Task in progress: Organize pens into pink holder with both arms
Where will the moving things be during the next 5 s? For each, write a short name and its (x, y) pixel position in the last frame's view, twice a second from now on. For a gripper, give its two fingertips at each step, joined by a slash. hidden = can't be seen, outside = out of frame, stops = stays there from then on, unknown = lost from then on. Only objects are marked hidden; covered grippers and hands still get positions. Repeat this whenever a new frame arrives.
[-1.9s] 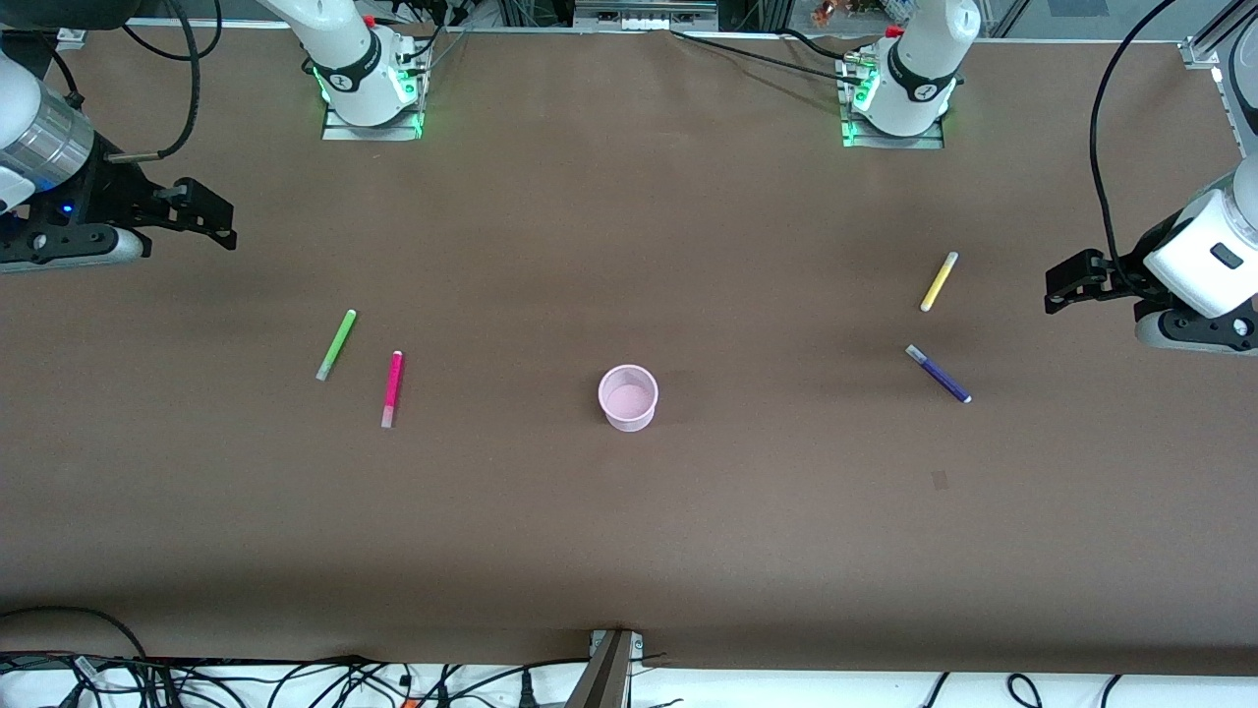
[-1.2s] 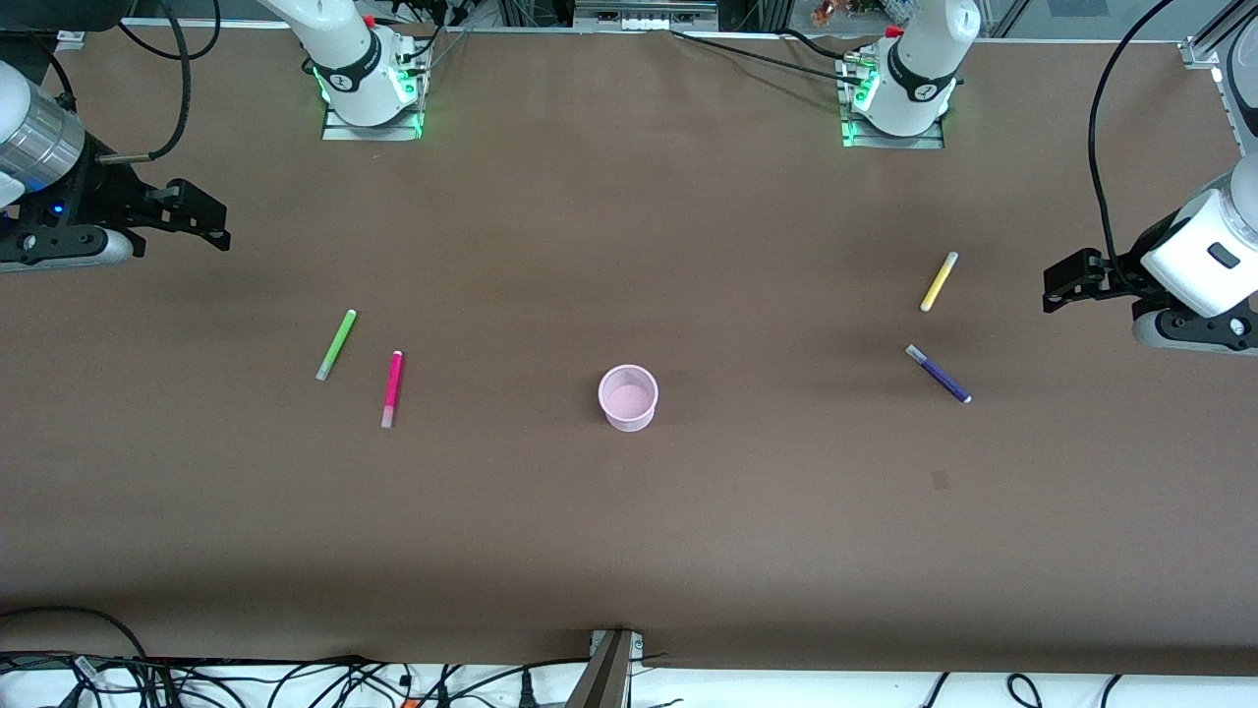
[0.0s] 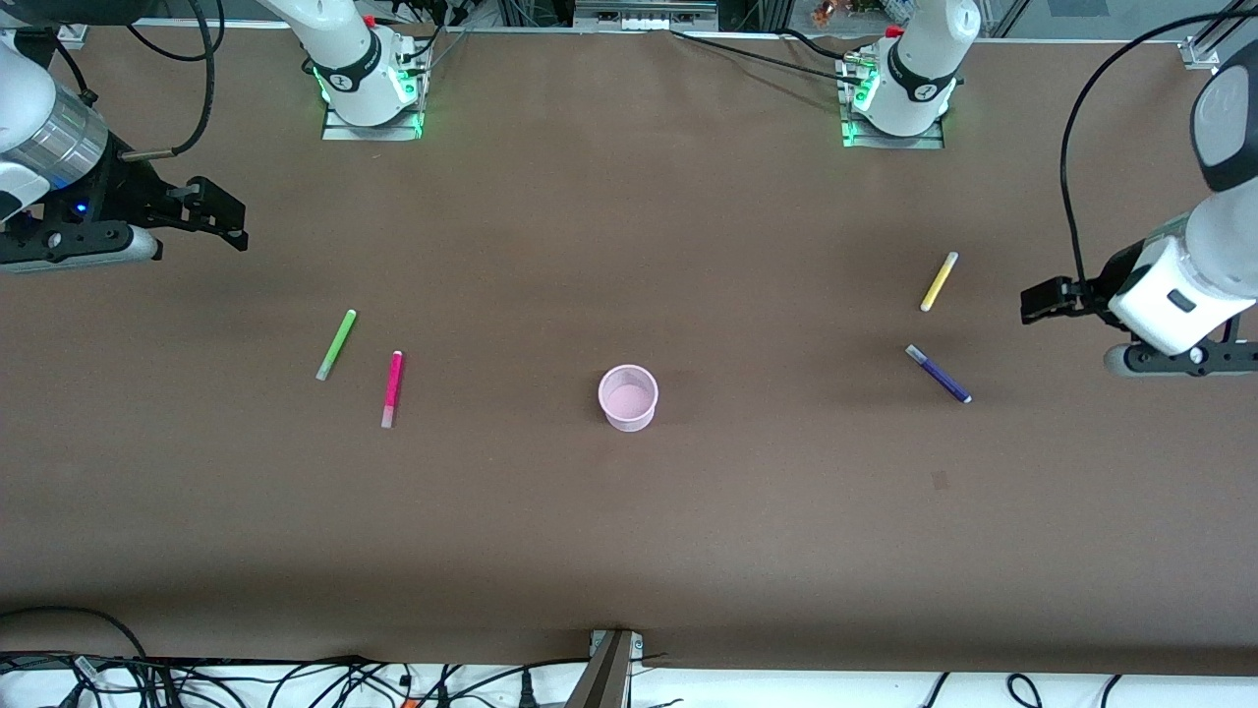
purple pen: (938, 374) (938, 374) (938, 374) (938, 374) (938, 374) (935, 375) (929, 379) (923, 381) (799, 374) (713, 378) (685, 384)
robot's left gripper: (1025, 315)/(1101, 314) (985, 365)/(1047, 349) (945, 385)/(991, 357) (937, 408)/(977, 378) (928, 415)/(965, 387) (932, 409)/(952, 393) (939, 405)/(946, 399) (942, 411)/(950, 406) (822, 405)/(830, 397) (731, 398)/(738, 389) (686, 408)/(693, 400)

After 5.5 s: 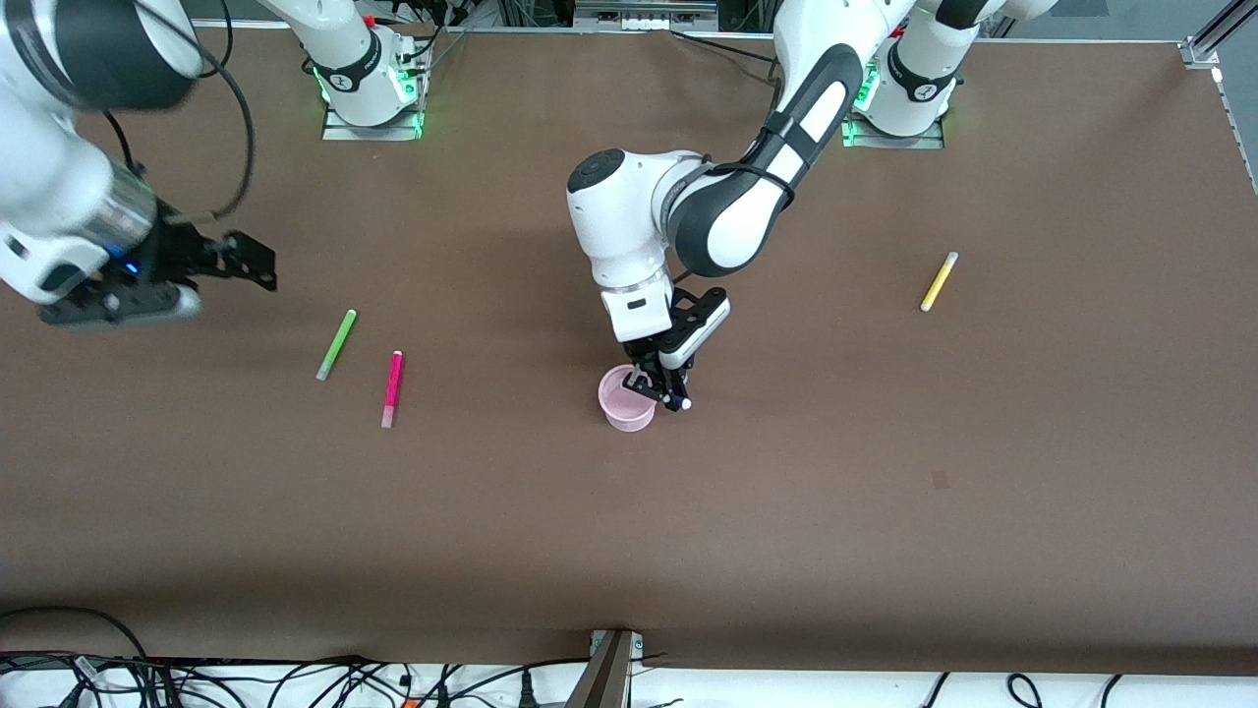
purple pen: (658, 389) (651, 392) (644, 394) (633, 403) stops
pink pen: (393, 389) (393, 389) (393, 389) (393, 389) (393, 389) (392, 389) (409, 387) (458, 368) (524, 366) (591, 366) (631, 367)
robot's left gripper: (670, 407)/(677, 399) (658, 403)/(666, 395) (664, 411)/(671, 403) (648, 416)/(671, 394) (656, 430)/(700, 391) (758, 414)/(816, 377) (903, 380)/(975, 363) (997, 360)/(1070, 364) (1029, 337)/(1102, 346) stops
robot's right gripper: (199, 294)/(271, 286) (282, 352)/(341, 347) (356, 354)/(403, 352) (370, 352)/(407, 353) (381, 358)/(405, 358) (386, 360)/(398, 360) (404, 356)/(413, 357) (454, 329)/(464, 331) (561, 300)/(570, 303) (631, 312)/(639, 317) (647, 330)/(654, 336)

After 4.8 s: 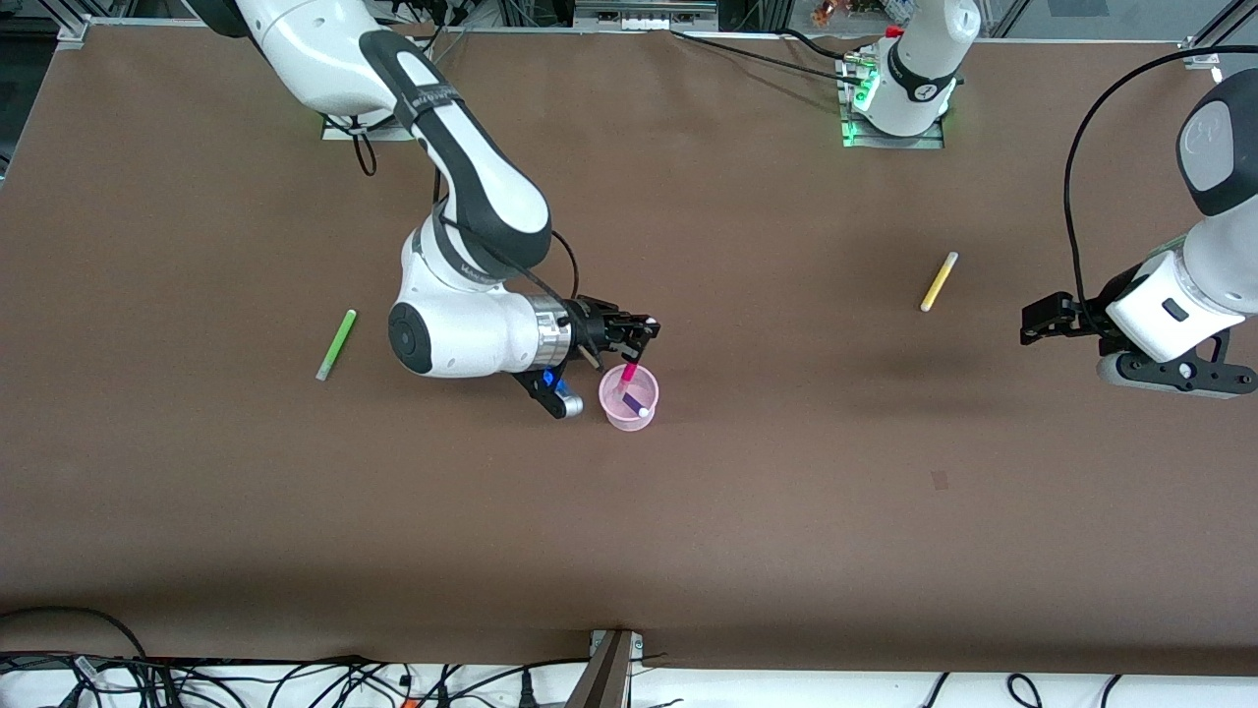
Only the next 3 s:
robot's right gripper: (646, 324)/(654, 330) (646, 332)/(653, 339) (646, 333)/(653, 339) (645, 342)/(652, 348) (630, 341)/(659, 365) (536, 361)/(580, 383) (386, 375)/(441, 381)

